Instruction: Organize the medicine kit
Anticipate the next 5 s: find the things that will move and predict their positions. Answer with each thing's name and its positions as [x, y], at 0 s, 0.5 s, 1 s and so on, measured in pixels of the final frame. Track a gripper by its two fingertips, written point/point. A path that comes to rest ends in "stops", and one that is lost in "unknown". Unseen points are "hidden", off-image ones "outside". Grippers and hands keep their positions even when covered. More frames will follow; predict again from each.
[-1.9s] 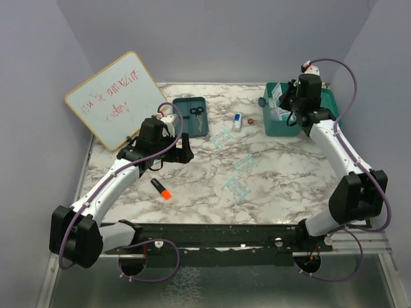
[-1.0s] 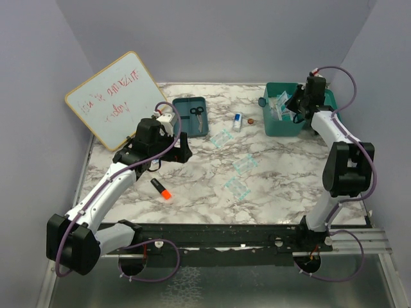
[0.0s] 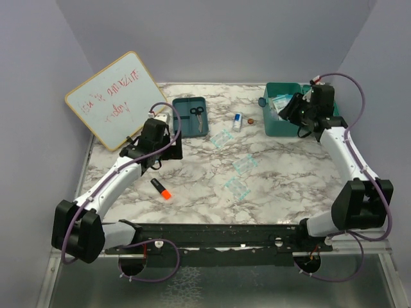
clear bag of blue wipes: hidden hidden [155, 157] [159, 156] [166, 156] [176, 154] [191, 142] [200, 137] [202, 138] [208, 142] [218, 141]
robot's left gripper: [159, 151]/[180, 151] [154, 147]/[169, 144] [148, 150]/[157, 149] [150, 154]/[158, 153] [160, 155]/[160, 154] [172, 153]/[172, 153] [188, 144]/[188, 144] [198, 142]/[198, 142] [200, 140]/[200, 140] [196, 141]/[201, 141] [186, 139]/[201, 141]
robot's right gripper: [279, 114]/[287, 118] [258, 137]/[266, 139] [259, 132]/[267, 134] [259, 131]/[266, 132] [258, 129]/[265, 131] [252, 129]/[259, 130] [227, 134]/[234, 135] [208, 140]/[215, 141] [209, 139]/[210, 140] [211, 136]/[211, 136] [219, 133]/[219, 133]

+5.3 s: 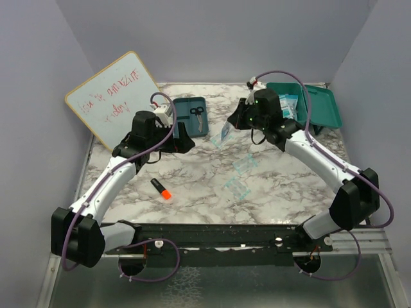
clear bag of blue wipes: [225, 132] [262, 105] [276, 100] [276, 107] [276, 108] [276, 108] [277, 103] [281, 101] [282, 108] stops
robot's left gripper: [176, 142]/[194, 144] [163, 146]/[184, 147] stops
robot's right gripper: [231, 118]/[231, 118] [268, 87]/[268, 87] [280, 81]/[280, 81] [278, 84]/[281, 85] [269, 97]/[276, 99] [270, 101]/[276, 102] [279, 91]/[279, 91] [283, 89]/[283, 89] [289, 104]/[295, 106] [293, 101]/[294, 101] [284, 99]/[284, 99]

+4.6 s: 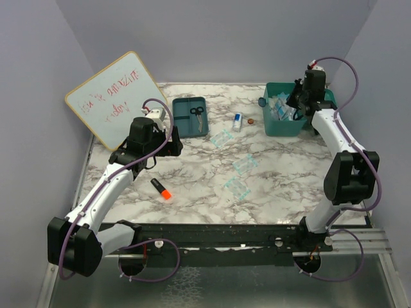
robot's right gripper: [289, 99]/[289, 99] [285, 102]/[285, 102] [292, 112]/[292, 112] [293, 103]/[295, 104] [262, 100]/[271, 103] [232, 111]/[246, 113] [233, 113]/[246, 114] [233, 122]/[244, 122] [235, 122]/[239, 122] [238, 104]/[243, 103] [277, 99]/[281, 99]

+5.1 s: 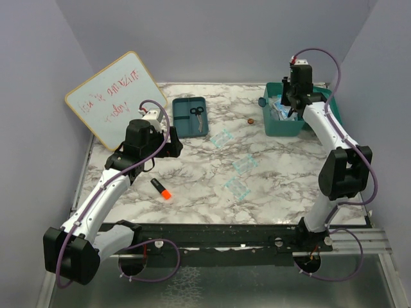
robot's right gripper: [283, 98]/[288, 99] [285, 101]/[290, 101] [283, 108]/[288, 108] [281, 108]/[288, 108] [278, 96]/[284, 97] [272, 99]/[283, 102] [272, 99]/[283, 103] [235, 144]/[246, 144] [240, 179]/[249, 179] [245, 185]/[253, 186] [245, 188]/[251, 189]

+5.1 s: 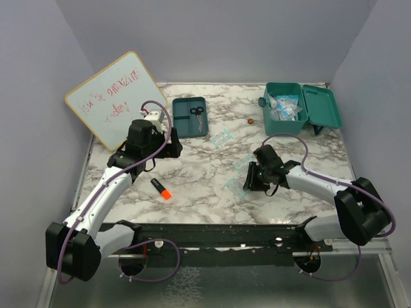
teal-edged bandage strip: [238, 189] [234, 188] [231, 187] [232, 178] [232, 164] [233, 163] [234, 162] [236, 161] [237, 160] [237, 161] [234, 159]
teal divided tray: [190, 117] [190, 117] [190, 117] [190, 117] [191, 118] [192, 119] [193, 121] [193, 125] [190, 133] [189, 142] [189, 148]
black-handled scissors: [198, 117] [198, 117] [198, 117] [198, 117] [199, 119] [201, 121] [203, 124] [202, 129] [199, 136] [199, 143] [199, 149]
robot's left gripper: [161, 146]/[182, 147] [161, 146]/[182, 147] [162, 147]/[183, 148] [167, 147]/[185, 146] [168, 129]/[179, 128] [170, 129]/[178, 128] [173, 133]/[175, 133] [172, 136]/[172, 136] [169, 144]/[169, 144] [167, 155]/[168, 155] [171, 167]/[177, 166]
robot's right gripper: [244, 187]/[251, 188] [243, 187]/[247, 188] [242, 187]/[242, 187] [240, 178]/[240, 178] [240, 164]/[240, 164] [240, 163]/[240, 163] [241, 161]/[241, 161] [243, 161]/[243, 161] [244, 161]/[244, 161] [244, 162]/[244, 162] [241, 159]/[241, 159]

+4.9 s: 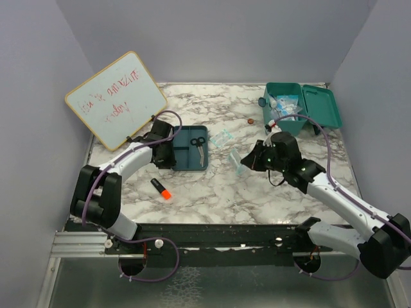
teal-edged bandage strip: [236, 161] [223, 151] [203, 150] [186, 153] [186, 153] [181, 154] [180, 157] stops
robot's left gripper: [171, 167]/[175, 166] [167, 155]/[178, 151] [153, 149]/[159, 146] [164, 159]/[167, 157] [170, 160]/[171, 159] [170, 160]/[173, 158] [168, 159]/[174, 155] [167, 159]/[173, 155] [167, 160]/[173, 155] [167, 160]/[173, 155] [167, 153]/[177, 149]
robot's right gripper: [242, 161]/[242, 161] [231, 150]/[231, 150] [210, 149]/[210, 149] [194, 153]/[194, 153] [191, 153]/[191, 153] [186, 154]/[186, 154] [186, 159]/[187, 160] [186, 162]/[186, 162] [187, 160]/[187, 160] [190, 158]/[193, 160] [215, 156]/[221, 159]

